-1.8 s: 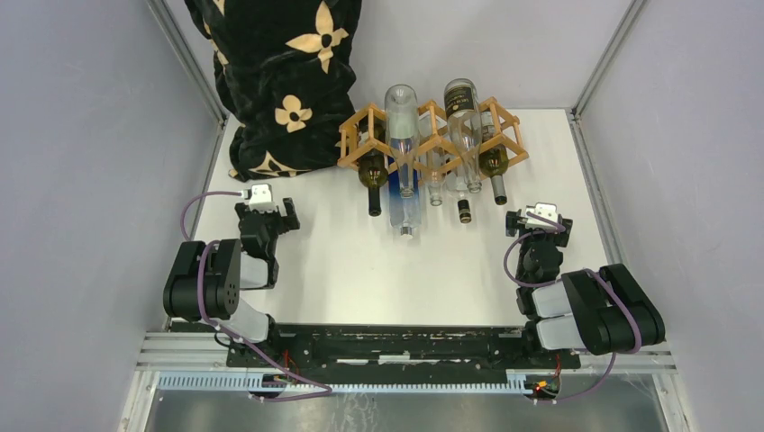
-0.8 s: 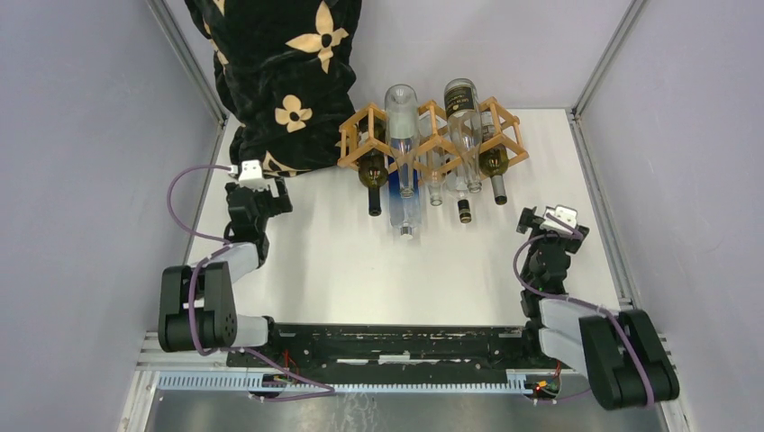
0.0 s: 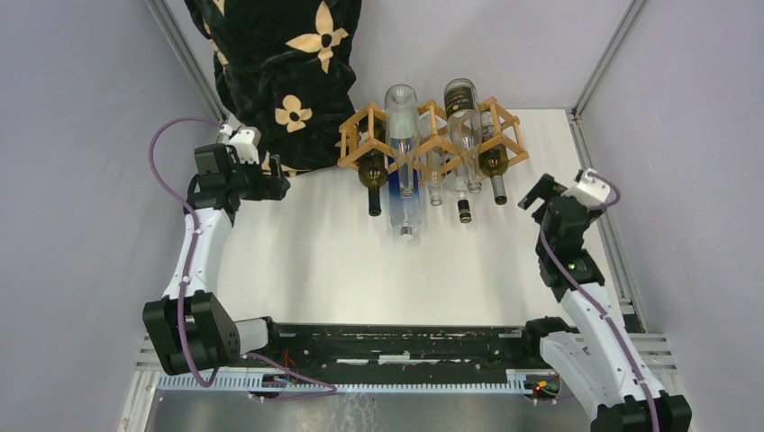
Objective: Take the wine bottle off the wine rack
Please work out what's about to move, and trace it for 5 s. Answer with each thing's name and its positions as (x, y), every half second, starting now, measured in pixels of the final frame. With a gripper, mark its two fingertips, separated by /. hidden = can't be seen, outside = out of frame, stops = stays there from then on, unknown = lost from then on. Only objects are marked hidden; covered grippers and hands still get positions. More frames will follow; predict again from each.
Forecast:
clear glass bottle: (402, 134) (402, 134) (402, 134) (402, 134) (402, 133) (396, 130) (366, 151) (334, 186) (332, 212) (328, 236) (318, 248)
robot's left gripper: (257, 182)/(289, 184) (257, 179)/(289, 184) (256, 185)/(288, 192) (257, 187)/(289, 196) (259, 186)/(291, 197) (261, 187)/(293, 201) (268, 190)/(297, 208) (274, 200)/(299, 226) (278, 204)/(294, 240) (289, 216)/(293, 253) (296, 227)/(295, 263)
robot's right gripper: (536, 189)/(570, 207) (469, 151)/(506, 154) (403, 180)/(431, 176) (388, 174)/(413, 171) (398, 173)/(412, 172) (397, 170)/(411, 169) (373, 183)/(384, 181) (354, 225)/(365, 222) (358, 247)/(369, 242) (352, 266)/(362, 260) (339, 279)/(348, 272)

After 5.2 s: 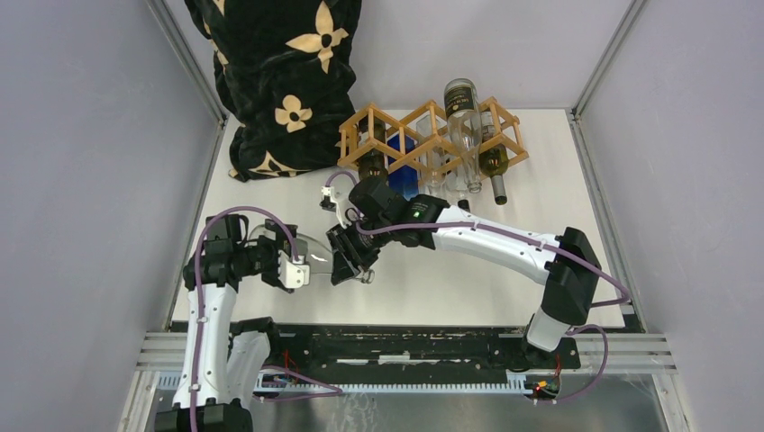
clear glass bottle: (313, 254) (310, 253) (312, 241) (317, 223) (315, 225) (344, 234) (340, 222) (333, 216) stops
robot's left gripper: (298, 228)/(296, 264) (298, 232)/(300, 267) (305, 234)/(314, 267) (310, 228)/(321, 260) (310, 229)/(322, 260) (300, 214)/(318, 238) (276, 193)/(304, 202) (270, 194)/(300, 202) (280, 198)/(308, 211) (311, 188)/(334, 205) (322, 177)/(338, 187)
robot's right gripper: (333, 281)/(341, 273) (325, 267)/(340, 250) (331, 233)/(349, 212) (321, 217)/(341, 201) (317, 200)/(329, 193) (340, 212)/(352, 203) (325, 204)/(336, 193) (315, 198)/(327, 187) (311, 189)/(342, 163) (426, 124)/(466, 115) (454, 158)/(490, 154)

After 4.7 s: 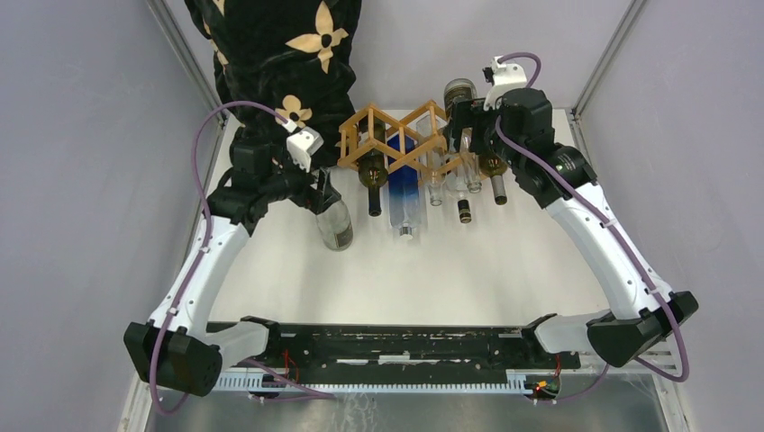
clear glass bottle: (333, 216) (333, 216) (320, 198) (311, 184) (304, 174) stops
clear bottle with black and gold label: (464, 129) (464, 129) (464, 129) (464, 129) (464, 129) (464, 129) (460, 127) (417, 138) (363, 173) (334, 235) (320, 253)
robot's left gripper: (317, 180)/(340, 196) (326, 177)/(336, 183) (317, 163)/(328, 169) (300, 142)/(312, 147) (288, 135)/(313, 144) (278, 127)/(311, 139) (275, 126)/(308, 145) (291, 161)/(316, 190) (293, 182)/(307, 222) (302, 204)/(304, 241) (306, 234)/(299, 269)
robot's right gripper: (446, 130)/(485, 124) (458, 168)/(493, 166) (448, 172)/(481, 171) (446, 175)/(474, 175) (444, 177)/(469, 178) (454, 173)/(466, 175) (452, 171)/(463, 174) (419, 176)/(427, 178) (379, 225)/(387, 223) (360, 279)/(369, 273) (341, 293)/(350, 285)

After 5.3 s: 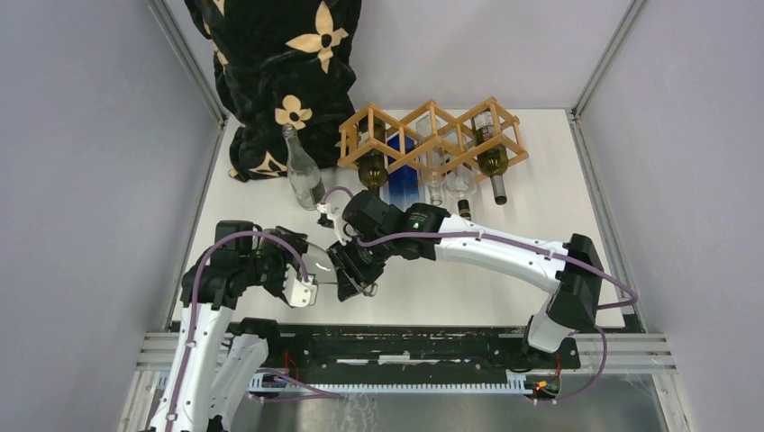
clear bottle with black and gold label: (313, 261) (309, 264) (308, 247) (312, 239) (315, 232) (320, 225) (325, 218) stops
robot's left gripper: (307, 237)/(300, 273) (306, 237)/(302, 272) (307, 234)/(317, 269) (313, 230)/(329, 260) (316, 231)/(331, 260) (301, 203)/(325, 225) (269, 196)/(297, 203) stops
robot's right gripper: (340, 297)/(349, 288) (337, 295)/(347, 285) (333, 260)/(354, 236) (329, 226)/(352, 208) (322, 200)/(332, 196) (326, 208)/(337, 199) (315, 198)/(325, 189) (300, 202)/(327, 177) (344, 174)/(379, 157) (363, 192)/(393, 183) (362, 195)/(387, 190)

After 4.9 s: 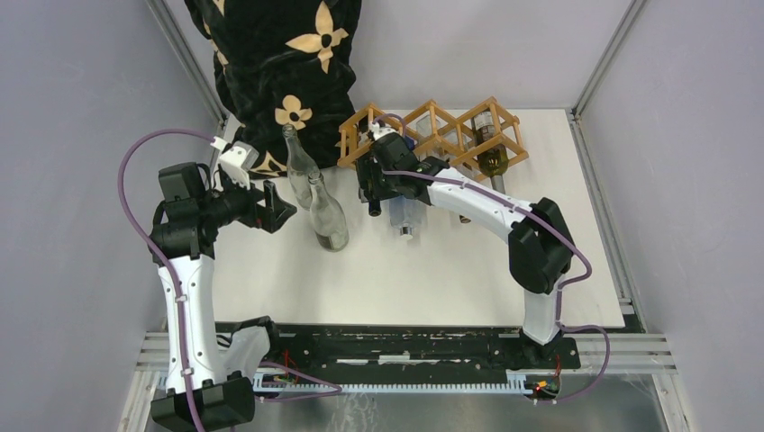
dark green bottle with black neck: (372, 166) (383, 164) (395, 163) (409, 167) (421, 179) (431, 194) (418, 202) (406, 211) (401, 221) (403, 225) (404, 215)
wooden wine rack: (432, 140) (440, 137) (448, 134) (465, 133) (478, 133) (489, 132) stops
blue square bottle: (403, 185) (412, 183) (423, 181) (436, 177) (446, 174) (455, 172) stops
slim clear bottle: (432, 161) (440, 158) (449, 155) (464, 153) (475, 152) (485, 150) stops
clear bottle with black cap: (460, 174) (468, 171) (477, 168) (491, 167) (502, 167) (512, 167) stops
green bottle with silver neck: (492, 155) (499, 150) (508, 144) (524, 147) (536, 149) (547, 150) stops
robot's left gripper: (266, 194)/(295, 207) (265, 194)/(294, 208) (265, 193)/(294, 208) (265, 194)/(294, 209) (266, 194)/(295, 209) (269, 194)/(296, 212) (280, 196)/(302, 226) (322, 200)/(330, 240) (375, 195)/(366, 235) (393, 199)/(377, 235) (396, 196)/(383, 227)
robot's right gripper: (362, 194)/(387, 189) (373, 194)/(380, 194) (389, 194)/(399, 195) (418, 178)/(427, 181) (421, 200)/(432, 201) (427, 232)/(437, 233) (431, 253)/(441, 253) (422, 263)/(431, 260) (421, 267)/(430, 262) (422, 268)/(431, 263) (415, 258)/(438, 243)

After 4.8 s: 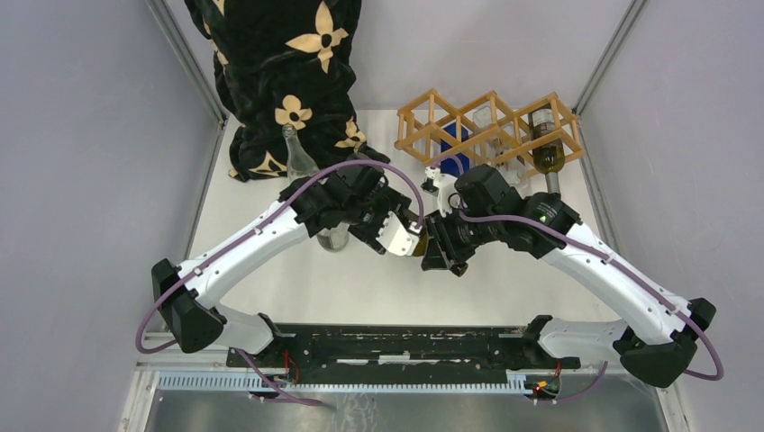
dark green bottle with black neck: (403, 226) (405, 200) (406, 175) (401, 168) (397, 174) (395, 177) (380, 171) (367, 163) (361, 159) (355, 155) (355, 154)
robot's left gripper: (395, 199)/(381, 228) (391, 184)/(389, 218) (398, 170)/(408, 202) (399, 176)/(408, 206) (394, 178)/(403, 211) (333, 136)/(355, 162) (300, 152)/(325, 170) (304, 162)/(323, 176) (303, 162)/(323, 178) (300, 157)/(324, 176) (296, 156)/(322, 177)
robot's right gripper: (422, 266)/(431, 260) (425, 220)/(457, 204) (446, 165)/(479, 157) (413, 136)/(434, 132) (405, 124)/(416, 122) (391, 136)/(403, 132) (368, 131)/(379, 127) (357, 126)/(366, 123) (348, 117)/(358, 113) (336, 119)/(367, 108) (400, 104)/(436, 98)

